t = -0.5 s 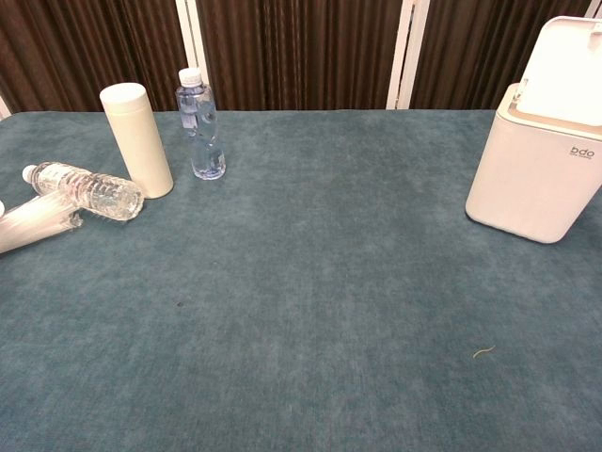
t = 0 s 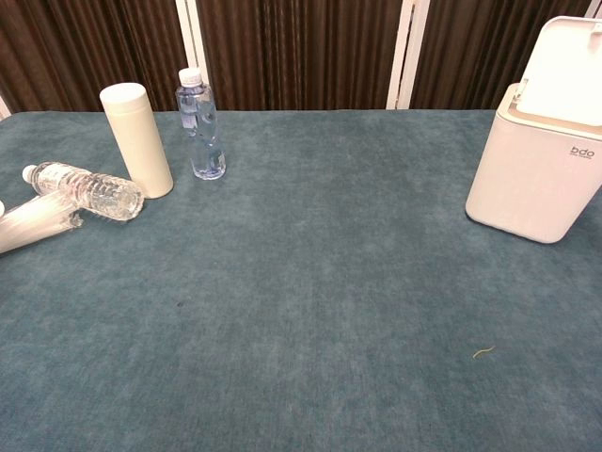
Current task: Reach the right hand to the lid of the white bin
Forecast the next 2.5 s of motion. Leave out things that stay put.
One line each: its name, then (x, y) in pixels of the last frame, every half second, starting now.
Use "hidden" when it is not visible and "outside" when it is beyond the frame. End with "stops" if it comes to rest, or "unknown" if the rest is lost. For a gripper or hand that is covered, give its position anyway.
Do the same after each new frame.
white bin lid: (576, 72) (576, 72) (575, 71) (569, 81) (563, 109) (563, 109)

